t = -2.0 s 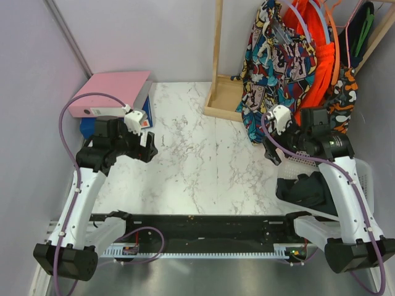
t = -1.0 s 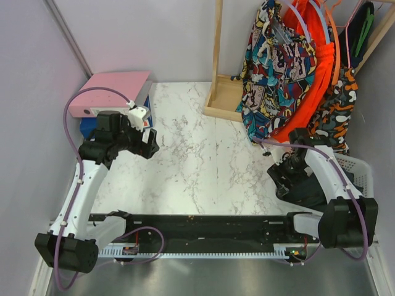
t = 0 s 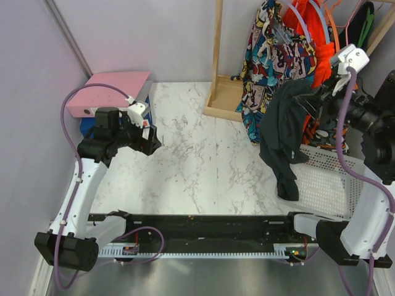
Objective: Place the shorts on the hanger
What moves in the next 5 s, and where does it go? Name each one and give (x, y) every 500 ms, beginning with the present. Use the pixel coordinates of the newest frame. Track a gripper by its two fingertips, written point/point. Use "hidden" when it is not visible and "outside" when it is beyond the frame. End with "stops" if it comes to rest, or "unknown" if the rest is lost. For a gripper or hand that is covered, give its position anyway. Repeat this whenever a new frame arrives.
black shorts: (283, 133) (251, 129) (221, 169) (209, 170) (209, 170) (208, 169) (207, 150) (207, 135) (205, 160) stops
left gripper: (151, 155)/(161, 145) (152, 145)/(167, 134) (152, 163)/(169, 152) (150, 173)/(160, 165) (148, 170)/(154, 165) (146, 165)/(150, 164) (148, 145)/(150, 143) (155, 149)/(157, 147) (157, 190)/(163, 187) (157, 195)/(170, 190) (166, 180)/(181, 173)
right gripper: (297, 101)/(295, 97) (245, 71)/(243, 68) (200, 148)/(195, 145) (203, 154)/(192, 150) (206, 156)/(197, 150) (209, 145)/(205, 143) (226, 121)/(222, 118) (244, 125)/(241, 122) (245, 172)/(238, 171) (246, 174)/(233, 175) (260, 122)/(248, 112)

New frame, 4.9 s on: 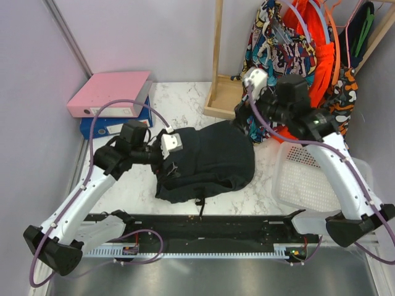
orange plastic hanger: (333, 40) (333, 40) (333, 40) (333, 40) (334, 40) (336, 39) (340, 37) (342, 45) (347, 58) (290, 76) (230, 120)
left gripper: (165, 181)/(180, 175) (169, 173)/(188, 165) (169, 172)/(188, 165) (169, 172)/(189, 165) (170, 172)/(189, 164) (170, 172)/(189, 164) (170, 171)/(189, 163) (169, 173)/(189, 165) (168, 176)/(187, 169) (162, 173)/(180, 165) (151, 160)/(167, 148)
right gripper: (247, 134)/(235, 123) (345, 45)/(341, 33) (342, 54)/(337, 41) (341, 60)/(337, 49) (338, 63)/(336, 57) (338, 59)/(336, 53) (342, 57)/(340, 50) (341, 75)/(339, 68) (341, 105)/(339, 98) (303, 112)/(300, 106) (258, 135)/(255, 132)

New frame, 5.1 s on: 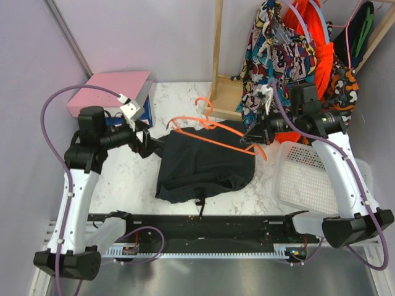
orange plastic hanger: (214, 132) (212, 154) (207, 163) (206, 166) (210, 170) (211, 169) (220, 172) (222, 175) (219, 176) (212, 176) (208, 180)
left gripper: (148, 157)/(164, 144) (143, 170)/(160, 162) (153, 178)/(166, 174) (163, 176)/(170, 175) (167, 176)/(172, 175) (163, 179)/(172, 177) (156, 193)/(168, 190) (161, 200)/(169, 197) (169, 202)/(173, 198) (167, 201)/(173, 197) (162, 203)/(169, 198)
right gripper: (246, 142)/(243, 139) (244, 158)/(240, 157) (242, 167)/(234, 166) (235, 171)/(224, 170) (217, 171)/(210, 168) (218, 168)/(213, 166) (227, 172)/(222, 170) (228, 174)/(223, 171) (223, 173)/(218, 171) (214, 174)/(209, 171) (210, 179)/(205, 176)

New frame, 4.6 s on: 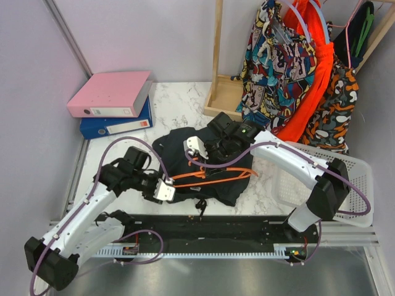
orange plastic hanger: (210, 176) (208, 182) (206, 188) (206, 189) (206, 189) (208, 190) (209, 186) (209, 184) (207, 192) (208, 194) (210, 196)
left gripper: (167, 200)/(173, 196) (160, 204)/(167, 199) (156, 207)/(163, 202) (162, 207)/(169, 202) (165, 202)/(170, 198) (165, 199)/(169, 196) (166, 195)/(169, 192) stops
right gripper: (211, 175)/(206, 171) (210, 180)/(205, 178) (209, 185)/(204, 183) (209, 188)/(204, 185) (210, 189)/(205, 186) (210, 186)/(205, 184) (214, 183)/(205, 180) (219, 176)/(205, 173) (229, 162)/(211, 155) (226, 181)/(212, 175) (225, 186)/(213, 180)

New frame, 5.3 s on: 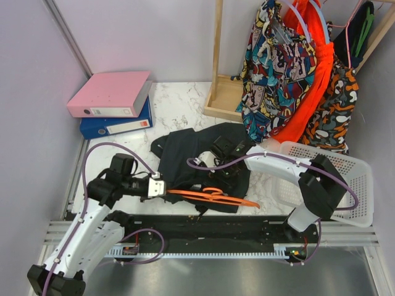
black shorts: (203, 167) (201, 160) (201, 158) (202, 158) (202, 158) (202, 157) (203, 156) (203, 156) (202, 155) stops
orange plastic hanger: (211, 197) (210, 188) (209, 184) (208, 183) (207, 184) (206, 178) (203, 171) (201, 169) (199, 165) (198, 166) (196, 166)
left gripper: (167, 194)/(169, 190) (168, 188)/(169, 184) (166, 186)/(168, 182) (165, 185)/(166, 181) (164, 186)/(165, 182) (160, 184)/(161, 181) (156, 181)/(158, 178) (155, 180)/(156, 176) (154, 176)/(155, 172) stops
right gripper: (227, 184)/(220, 179) (222, 169)/(218, 167) (218, 166)/(215, 164) (230, 173)/(226, 171) (229, 171)/(224, 169) (242, 169)/(238, 168) (251, 166)/(247, 164) (254, 164)/(251, 163) (253, 157)/(249, 155) (251, 161)/(239, 157) (242, 159)/(227, 157)

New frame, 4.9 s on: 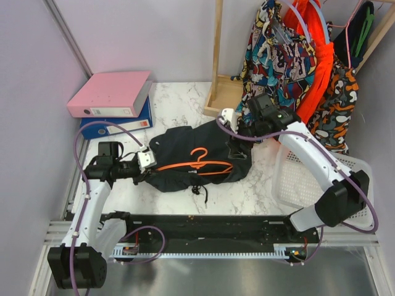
black shorts: (200, 157) (200, 157) (200, 157) (196, 152) (199, 146) (203, 138) (206, 146) (207, 151) (209, 155) (209, 152) (210, 151)
orange plastic hanger: (196, 166) (196, 166) (196, 166) (194, 149) (196, 135) (203, 121) (206, 130) (206, 136) (206, 139) (205, 134) (206, 133)
left gripper: (153, 174)/(154, 170) (153, 174)/(154, 170) (153, 174)/(154, 170) (148, 158)/(150, 154) (150, 156)/(149, 138) (148, 135)/(140, 104) (187, 129)/(185, 112) (196, 127)/(198, 115) (195, 130)/(198, 122) (192, 124)/(195, 117) (192, 122)/(195, 115)
right gripper: (246, 158)/(230, 156) (221, 165)/(210, 161) (212, 163)/(207, 160) (212, 146)/(207, 143) (214, 133)/(209, 130) (221, 119)/(216, 115) (222, 124)/(217, 120) (222, 130)/(217, 126) (236, 149)/(216, 135) (252, 152)/(232, 144) (254, 155)/(234, 148)

